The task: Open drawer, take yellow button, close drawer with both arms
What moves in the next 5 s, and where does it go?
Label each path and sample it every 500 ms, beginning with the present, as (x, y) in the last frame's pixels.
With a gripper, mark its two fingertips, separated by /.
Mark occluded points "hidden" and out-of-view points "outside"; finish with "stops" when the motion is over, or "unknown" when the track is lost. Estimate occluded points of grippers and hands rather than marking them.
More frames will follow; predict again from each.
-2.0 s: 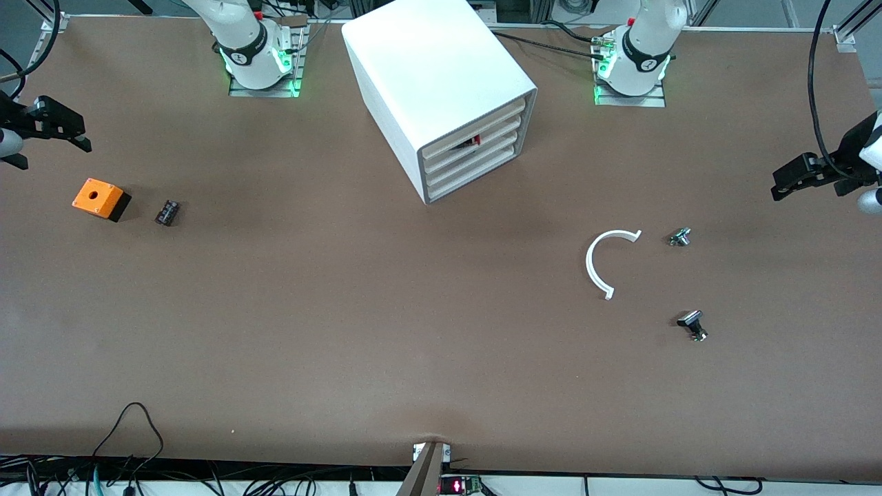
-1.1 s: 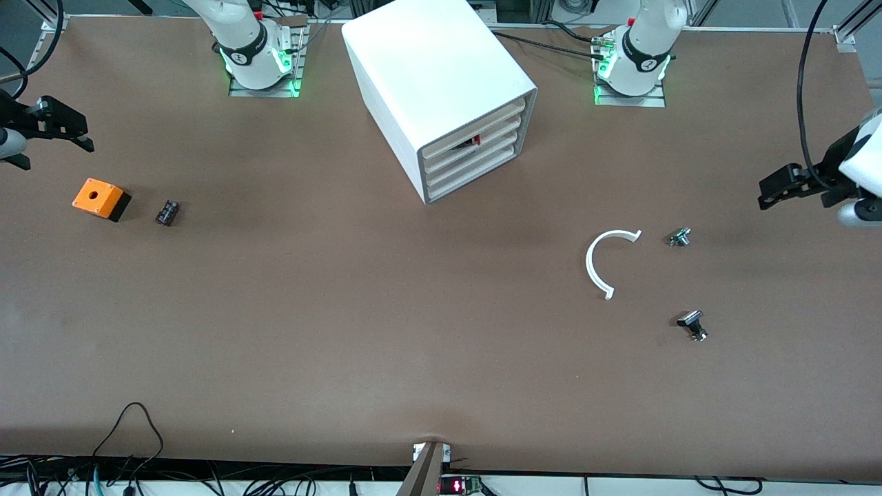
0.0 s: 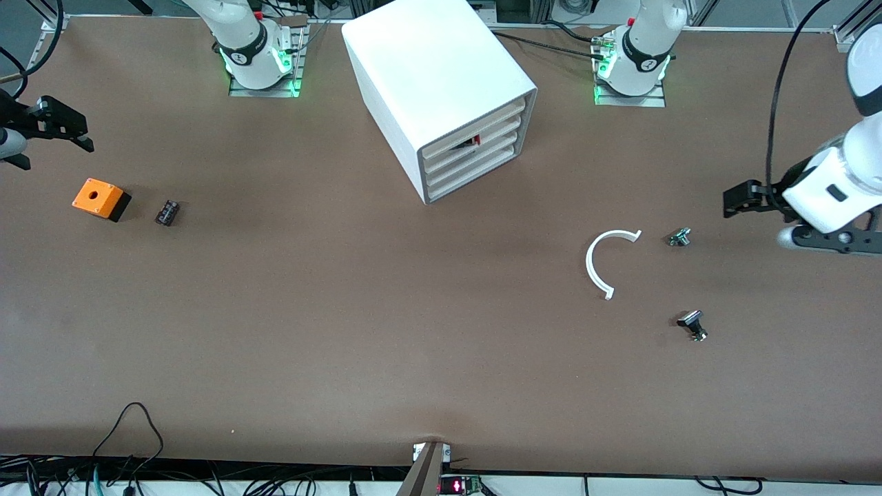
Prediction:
white drawer: (459, 105) (459, 105) (459, 105) (459, 105) (459, 105) (459, 105) (461, 108) (467, 117) (472, 125) (481, 138) (490, 152)
yellow button with black body: hidden hidden hidden hidden hidden hidden hidden hidden (474, 139) (483, 152) (493, 166)
robot's left gripper: (726, 212)/(781, 217) (651, 195)/(691, 205) (581, 168)/(610, 178) (545, 147)/(568, 161) (514, 134)/(532, 148) (497, 119)/(514, 132) (491, 111)/(504, 122) (492, 112)/(495, 116) (510, 138)/(512, 141) (525, 169)/(528, 171) (538, 189)/(550, 196)
robot's right gripper: (31, 164)/(89, 148) (23, 162)/(82, 148) (25, 171)/(83, 157) (26, 174)/(83, 160) (61, 194)/(112, 180) (54, 196)/(105, 183) (88, 222)/(137, 205) (126, 245)/(173, 224) (151, 247)/(197, 223) (202, 248)/(247, 217) (271, 229)/(310, 192)

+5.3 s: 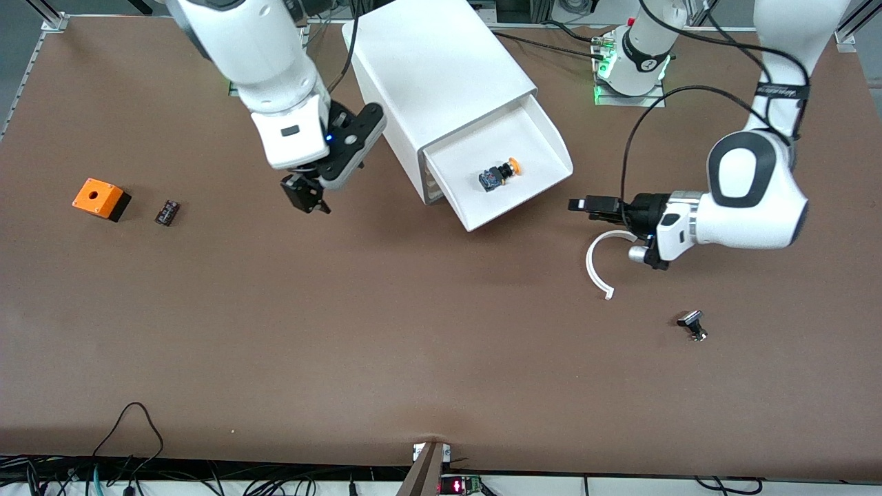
yellow button with black body: (499, 175) (499, 175) (499, 175) (499, 175) (499, 175) (499, 175) (500, 175) (501, 175) (504, 173) (507, 151) (499, 153)
robot's left gripper: (570, 205)/(589, 215) (631, 195)/(668, 209) (699, 186)/(749, 198) (712, 189)/(765, 198) stops
robot's right gripper: (325, 211)/(356, 169) (404, 172)/(409, 128) (429, 166)/(411, 124) (477, 177)/(457, 140) (489, 189)/(469, 153) (497, 189)/(475, 155) (497, 195)/(476, 163) (494, 197)/(481, 178) (494, 193)/(485, 179) (496, 174)/(487, 159) (481, 170)/(476, 154)

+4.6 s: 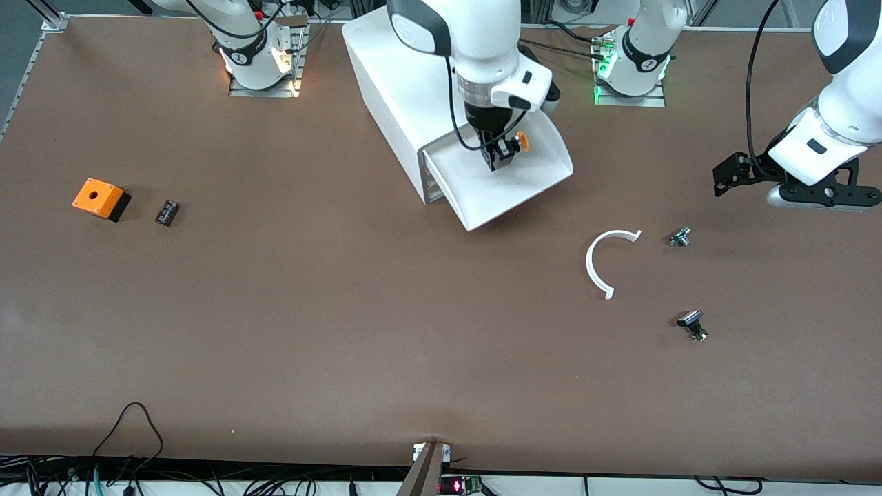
white drawer: (496, 161) (496, 161) (496, 161) (496, 161) (496, 161) (496, 161) (496, 161) (496, 161) (491, 154) (484, 143) (470, 121)
yellow button with black body: (507, 147) (497, 154) (483, 167) (439, 204) (388, 229) (335, 252) (285, 263) (229, 266) (206, 257) (205, 243) (202, 244)
robot's left gripper: (717, 192)/(770, 195) (717, 192)/(770, 195) (716, 192)/(768, 195) (701, 194)/(752, 195) (638, 209)/(685, 204) (591, 229)/(634, 220) (558, 237)/(598, 225) (527, 238)/(563, 224) (513, 224)/(549, 211) (498, 202)/(533, 188) (482, 175)/(517, 160)
robot's right gripper: (494, 170)/(486, 155) (481, 170)/(475, 153) (464, 182)/(467, 164) (415, 213)/(426, 196) (368, 218)/(384, 204) (311, 242)/(330, 231) (269, 246)/(290, 237) (204, 248)/(224, 241) (201, 238)/(218, 231) (192, 232)/(207, 225) (177, 231)/(192, 223)

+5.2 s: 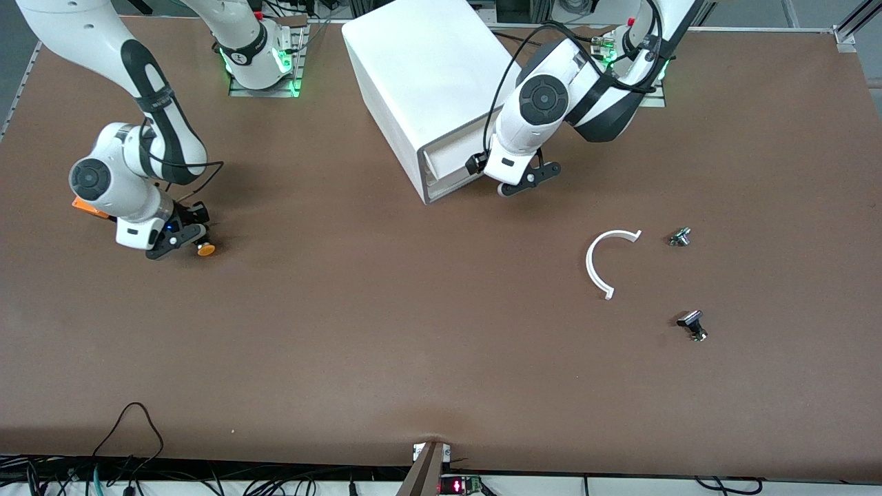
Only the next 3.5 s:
robot's left gripper: (477, 168)/(512, 153) (475, 151)/(509, 134) (489, 170)/(522, 151) (559, 205)/(596, 189) (631, 190)/(678, 188) (693, 179)/(749, 191) (708, 180)/(765, 191) (711, 182)/(767, 187)
robot's right gripper: (189, 235)/(203, 227) (178, 246)/(207, 230) (148, 265)/(185, 243) (146, 270)/(187, 248) (106, 241)/(152, 218) (73, 201)/(127, 185) (52, 199)/(109, 185) (23, 194)/(84, 181)

